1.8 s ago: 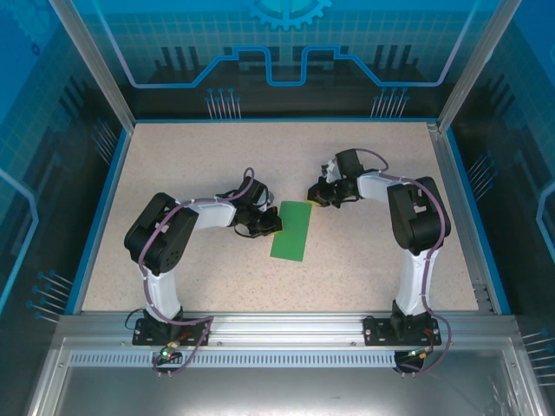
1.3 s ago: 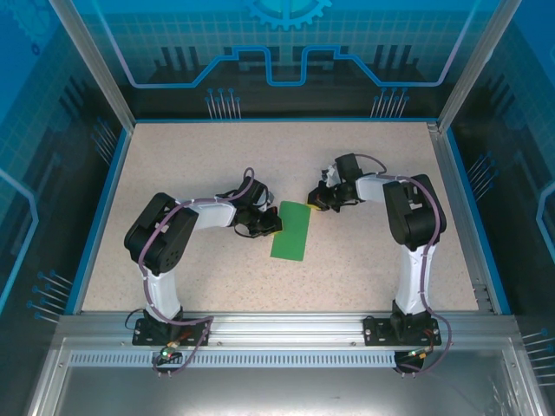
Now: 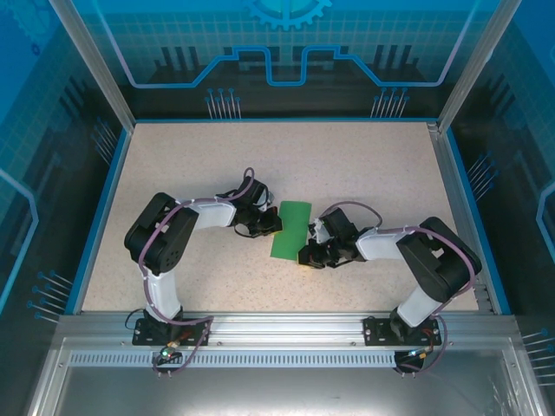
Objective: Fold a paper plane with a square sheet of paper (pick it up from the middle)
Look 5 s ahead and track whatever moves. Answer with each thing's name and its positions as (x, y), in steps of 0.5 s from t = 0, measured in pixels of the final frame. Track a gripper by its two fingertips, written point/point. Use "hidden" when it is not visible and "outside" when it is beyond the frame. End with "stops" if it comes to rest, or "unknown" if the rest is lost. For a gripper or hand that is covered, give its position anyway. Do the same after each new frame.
robot's left gripper: (280, 231)/(280, 231) (280, 231)/(280, 231) (280, 231)/(280, 231) (280, 231)/(280, 231) (280, 231)/(280, 231) (280, 231)/(280, 231) (280, 231)/(280, 231) (280, 231)/(281, 231) (273, 234)/(279, 231) (263, 223)/(273, 215) (264, 228)/(274, 219)
robot's right gripper: (298, 263)/(299, 263) (296, 249)/(297, 250) (299, 256)/(301, 257) (298, 239)/(299, 239) (298, 220)/(300, 220) (300, 221)/(302, 222) (305, 204)/(307, 205) (306, 207)/(307, 208) (302, 203)/(306, 205) (301, 223)/(311, 226) (295, 228)/(306, 232)

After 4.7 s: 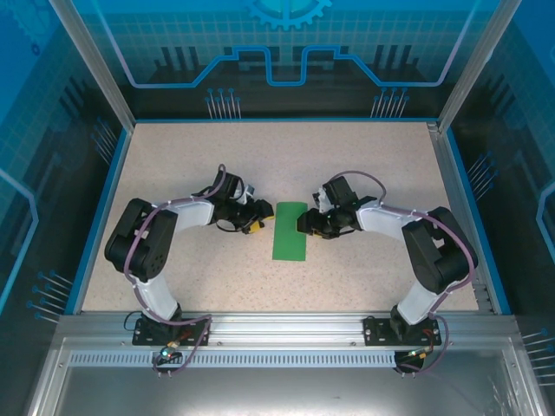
robot's left gripper: (263, 225)/(274, 217) (265, 227)/(276, 219) (270, 225)/(280, 217) (274, 226)/(285, 218) (275, 225)/(285, 217) (278, 225)/(288, 218) (288, 220)/(296, 212) (286, 216)/(295, 207) (284, 225)/(289, 218) (287, 227)/(289, 225) (287, 227)/(289, 226)
robot's right gripper: (298, 229)/(309, 233) (295, 230)/(306, 234) (296, 233)/(307, 236) (297, 233)/(307, 236) (297, 233)/(307, 236) (297, 233)/(307, 236) (297, 233)/(307, 236) (297, 233)/(307, 236) (297, 232)/(306, 236) (300, 233)/(312, 236) (291, 248)/(308, 244)

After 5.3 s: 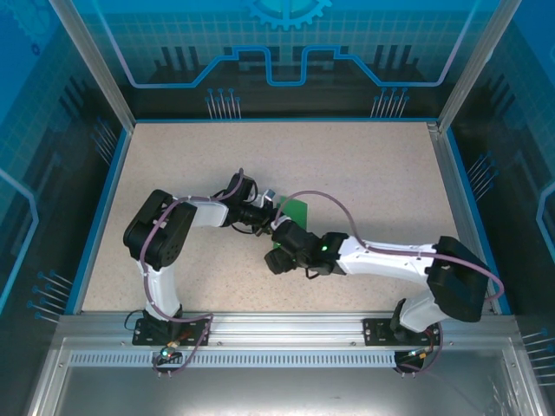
robot's left gripper: (287, 228)/(289, 226) (287, 229)/(289, 227) (287, 229)/(288, 228) (283, 229)/(290, 223) (271, 232)/(280, 226) (280, 249)/(282, 248) (277, 254)/(278, 253) (274, 251)/(275, 251) stops
robot's right gripper: (273, 258)/(292, 247) (276, 255)/(292, 246) (285, 251)/(291, 248) (291, 249)/(291, 249) (299, 246)/(299, 246) (300, 242)/(300, 242) (300, 242)/(300, 242) (299, 241)/(299, 241) (300, 239)/(300, 239) stops

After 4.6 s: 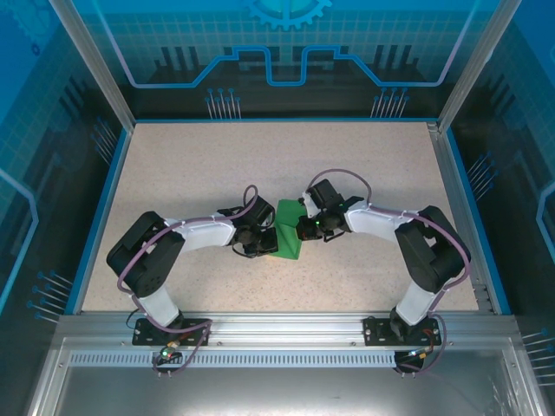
robot's left gripper: (272, 251)/(274, 250) (272, 251)/(274, 250) (272, 251)/(274, 250) (272, 251)/(274, 250) (272, 251)/(274, 250) (272, 251)/(275, 250) (276, 228)/(278, 227) (289, 226)/(290, 225) (287, 233)/(288, 232) stops

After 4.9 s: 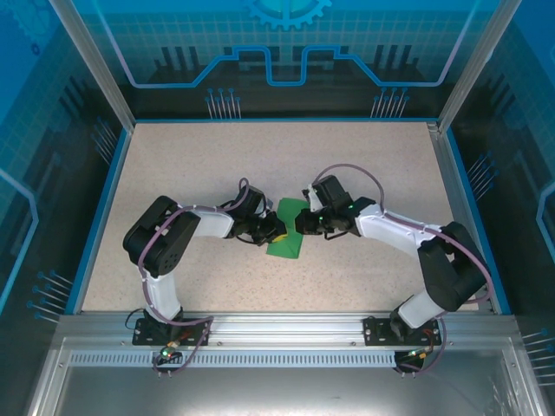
robot's left gripper: (285, 236)/(286, 235) (285, 236)/(286, 235) (285, 236)/(286, 235) (285, 236)/(286, 236) (285, 236)/(286, 236) (285, 236)/(286, 236) (286, 236)/(286, 236) (285, 236)/(286, 235) (278, 228)/(280, 227) (271, 215)/(273, 213) (288, 232)/(290, 231)
robot's right gripper: (297, 227)/(298, 227) (284, 247)/(284, 247) (289, 249)/(289, 250) (291, 252)/(291, 252) (299, 258)/(300, 258) (297, 250)/(298, 251) (291, 249)/(292, 249) (294, 253)/(294, 253) stops

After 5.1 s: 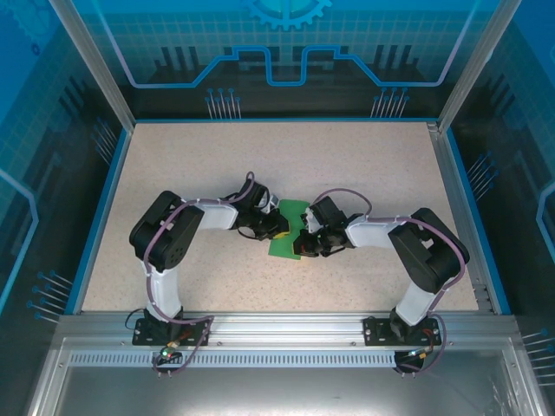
green folded paper: (290, 230) (290, 230) (290, 230) (290, 229) (290, 229) (290, 229) (289, 228) (299, 223) (317, 215) (329, 210) (314, 219)
robot's left gripper: (287, 234)/(289, 233) (287, 234)/(288, 233) (287, 233)/(288, 233) (286, 233)/(287, 232) (286, 233)/(288, 232) (286, 233)/(288, 232) (286, 233)/(288, 232) (283, 231)/(286, 229) (255, 214)/(260, 210) (226, 224)/(234, 218) (218, 225)/(227, 218)
robot's right gripper: (295, 252)/(295, 252) (288, 243)/(289, 243) (291, 249)/(292, 249) (302, 260)/(304, 260) (300, 240)/(307, 242) (300, 240)/(305, 243) (296, 236)/(301, 238) (296, 236)/(298, 236) (319, 201)/(320, 201) (324, 218)/(325, 218) (280, 240)/(291, 235)

